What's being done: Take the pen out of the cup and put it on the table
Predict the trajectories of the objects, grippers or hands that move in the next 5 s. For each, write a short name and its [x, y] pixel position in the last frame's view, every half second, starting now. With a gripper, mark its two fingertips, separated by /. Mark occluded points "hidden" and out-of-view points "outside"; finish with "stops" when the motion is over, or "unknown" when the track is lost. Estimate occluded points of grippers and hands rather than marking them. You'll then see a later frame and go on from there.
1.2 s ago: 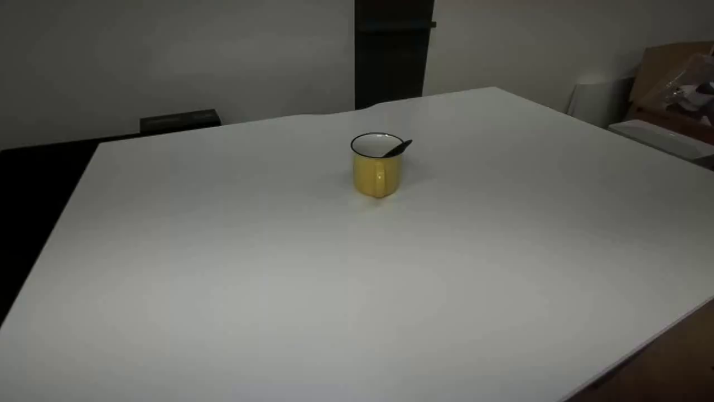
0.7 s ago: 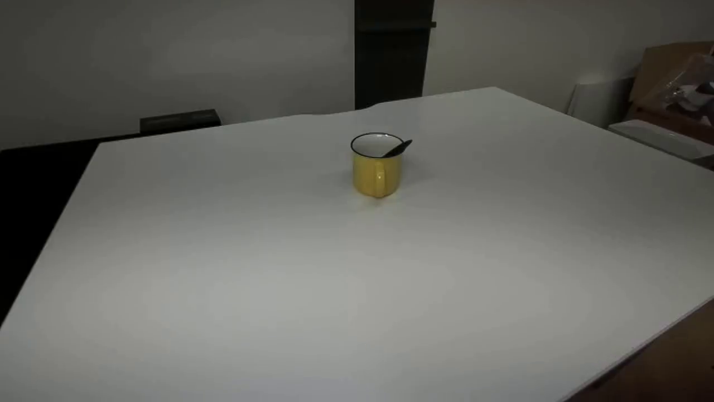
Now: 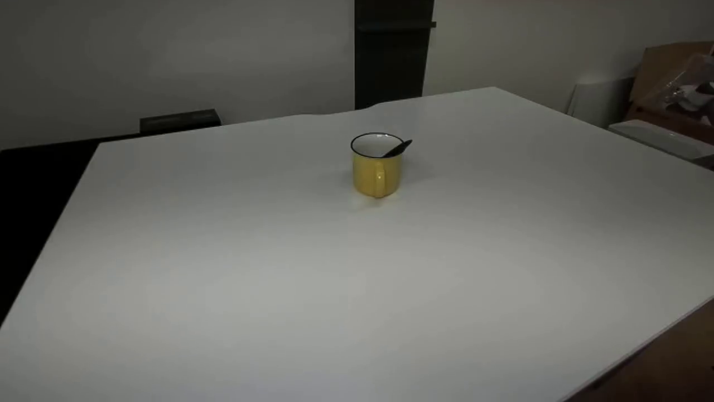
gripper: outside outside [587, 13]/[559, 25] [578, 22]/[550, 33] [513, 72]/[492, 89] [436, 95]/[415, 117] [435, 98]/[415, 121] [418, 105]/[391, 130] [413, 117]/[381, 141] [423, 127]/[389, 150] [420, 131]/[385, 153]

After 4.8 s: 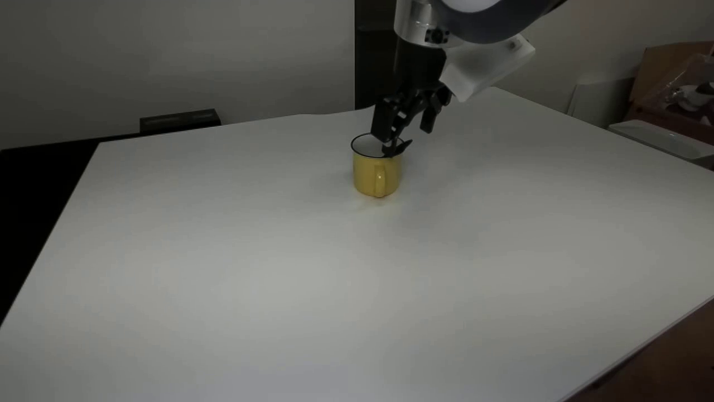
black pen: [387, 156] [387, 156] [387, 156] [387, 156] [385, 145] [401, 92] [433, 41] [445, 68] [432, 105] [429, 130] [430, 153]
gripper: [423, 130]/[389, 153] [416, 134]/[381, 154] [416, 138]/[387, 150] [407, 146]/[397, 150] [400, 138]/[395, 140] [412, 70]/[407, 72] [457, 11]/[452, 14] [470, 46]/[465, 49] [447, 105]/[442, 107] [447, 121]/[443, 123] [449, 146]/[445, 147]

